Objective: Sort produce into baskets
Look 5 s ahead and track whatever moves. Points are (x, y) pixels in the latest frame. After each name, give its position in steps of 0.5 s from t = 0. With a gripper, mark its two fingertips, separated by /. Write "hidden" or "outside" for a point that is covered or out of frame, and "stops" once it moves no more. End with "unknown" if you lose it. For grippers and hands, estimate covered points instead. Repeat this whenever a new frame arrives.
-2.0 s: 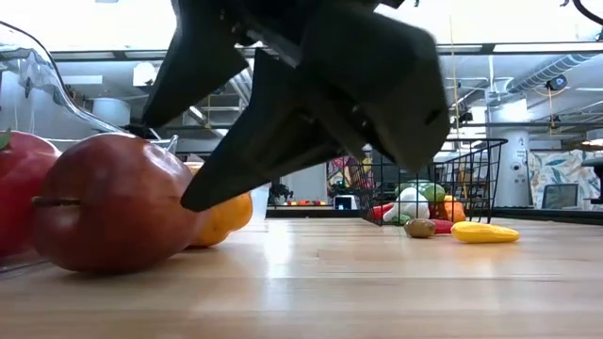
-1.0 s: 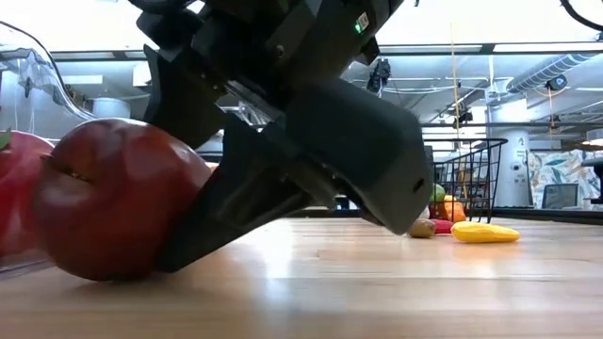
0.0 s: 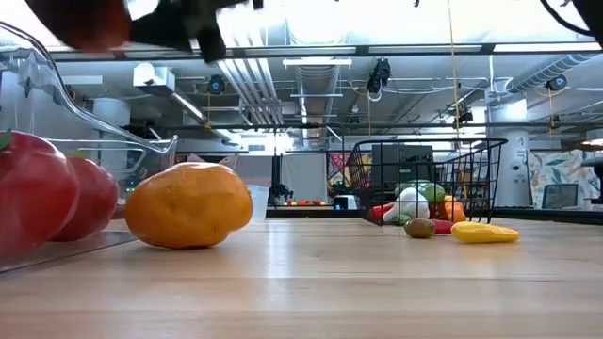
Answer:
dark red apple: (79, 8) (107, 72) (117, 150) (121, 199) stops
red chili pepper: (437, 227) (437, 227) (437, 227) (437, 227) (437, 227) (437, 227) (437, 227) (437, 227) (437, 227) (436, 227) (399, 168)
robot's right gripper: outside/(100, 34) (93, 85)/(136, 105) (91, 91)/(141, 114) (128, 48)/(169, 75) (263, 47)/(276, 70) (398, 74)/(389, 88) (476, 135)/(462, 142) (472, 194)/(458, 183) (454, 231)/(438, 216) (450, 239)/(442, 232) (440, 224)/(440, 224)

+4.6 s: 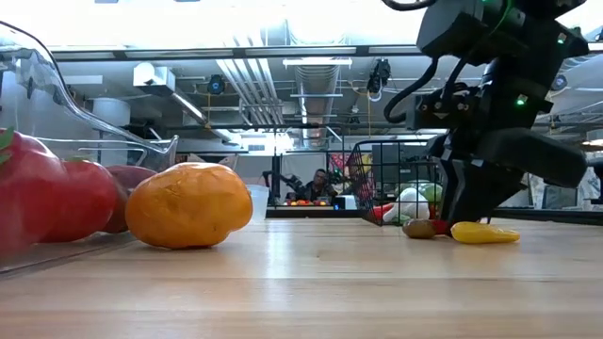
red chili pepper: (436, 227) (389, 153) (334, 68) (306, 3) (301, 1) (295, 5) (263, 50) (222, 118) (209, 147) (209, 159) hidden
robot's left gripper: outside outside (270, 17)/outside outside outside outside (277, 24)/(277, 24) (222, 121)/(222, 121) (217, 143)/(218, 143) (217, 159)/(217, 159) (218, 161)/(221, 162)
robot's right gripper: (448, 239)/(442, 234) (434, 209)/(434, 209) (335, 77)/(335, 77) outside outside outside (310, 27)/(314, 35) (317, 39)/(322, 49) stops

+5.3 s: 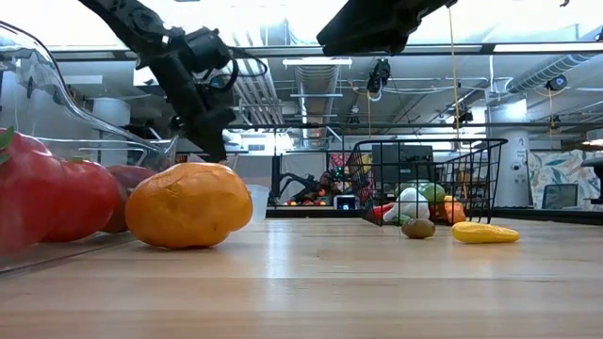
orange tangerine: (188, 205) (188, 205) (188, 205) (188, 205) (188, 205) (188, 205) (188, 205) (188, 205) (223, 172) (285, 121) (361, 105)
robot's left gripper: (218, 158)/(223, 159) (238, 106)/(241, 102) (223, 79)/(220, 71) (208, 68)/(202, 57) (201, 52)/(197, 41) (178, 28)/(170, 12) (178, 30)/(171, 13) (180, 29)/(174, 14) (180, 29)/(174, 14) (182, 22)/(176, 5) (189, 13)/outside
robot's right gripper: (318, 42)/(323, 52) (326, 56)/(331, 65) (327, 57)/(331, 66) (308, 51)/(313, 69) (242, 86)/(255, 99) (207, 165)/(226, 166) (197, 183)/(220, 181) (186, 209)/(212, 201) (188, 206)/(205, 202) (289, 105)/(290, 112) (358, 89)/(371, 87)

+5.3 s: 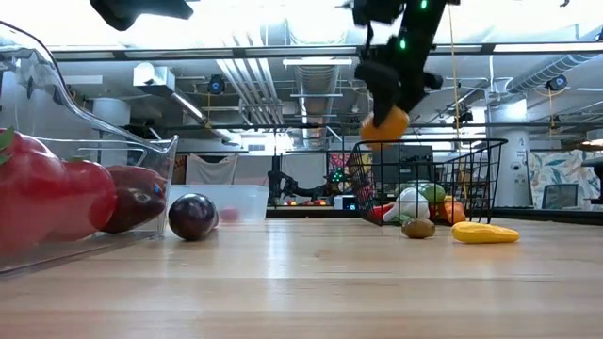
orange tangerine: (384, 127) (402, 148) (395, 165) (386, 182) (378, 196) stops
small brown kiwi: (418, 228) (418, 228) (418, 228) (418, 228) (418, 228) (418, 228) (418, 228) (418, 228) (418, 228) (418, 228) (393, 202)
robot's left gripper: (189, 13)/outside (193, 16)/outside (193, 16)/outside (193, 16)/outside (193, 15)/outside (197, 30)/(194, 15) (223, 16)/(223, 1) stops
robot's right gripper: (378, 122)/(394, 121) (398, 146)/(414, 144) (401, 159)/(418, 155) (399, 161)/(418, 156) (395, 155)/(415, 151) (378, 99)/(398, 105) (376, 63)/(385, 85) (455, 134)/(430, 147) (442, 215)/(431, 206) (423, 240)/(417, 227) (417, 237)/(416, 234)

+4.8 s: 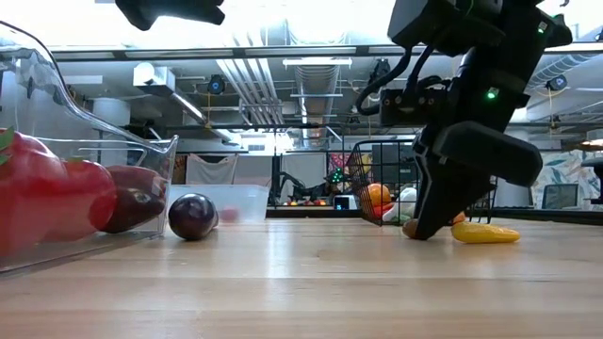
small brown kiwi: (418, 228) (342, 150) (316, 71) (322, 33) (324, 34) (325, 32) (325, 33) (325, 34) (324, 35) (279, 67) (221, 134)
robot's left gripper: (222, 18)/(222, 3) outside (264, 22)/(262, 3) (300, 17)/outside (313, 29)/(320, 1) (312, 53)/(323, 26) (325, 48)/(334, 24) (330, 35)/(330, 34) (329, 36)/(330, 36) (288, 60)/(288, 60) (220, 128)/(221, 128)
robot's right gripper: (418, 239)/(416, 232) (369, 200)/(369, 199) (299, 67)/(301, 66) (319, 37)/(321, 33) (320, 36)/(322, 32) (320, 35)/(322, 30) (322, 37)/(323, 33) (323, 41)/(325, 35) (320, 43)/(327, 28) (322, 6)/outside outside

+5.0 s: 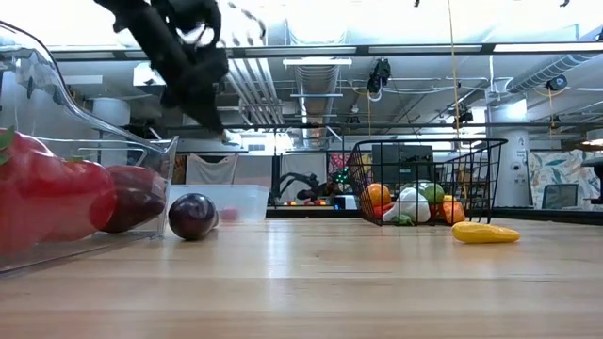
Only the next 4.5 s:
small brown kiwi: (221, 134) (206, 164) (212, 172) (210, 208) (209, 215) stops
yellow corn cob: (484, 233) (484, 233) (484, 233) (484, 233) (484, 233) (484, 233) (484, 233) (484, 233) (481, 229) (462, 214)
robot's left gripper: (220, 128)/(221, 128) (203, 162)/(203, 162) (212, 162)/(214, 163) (205, 165)/(210, 166) (214, 128)/(219, 126) (208, 75)/(209, 68) (174, 49)/(167, 36) (172, 44)/(166, 33) (177, 42)/(173, 32) (180, 39)/(176, 29)
robot's right gripper: outside (323, 9)/(332, 19) (327, 18)/(335, 27) (328, 21)/(336, 31) (327, 19)/(335, 33) (401, 73)/(396, 85) (499, 165)/(481, 167) (517, 240)/(493, 229) (517, 250)/(505, 245) (499, 233)/(499, 233)

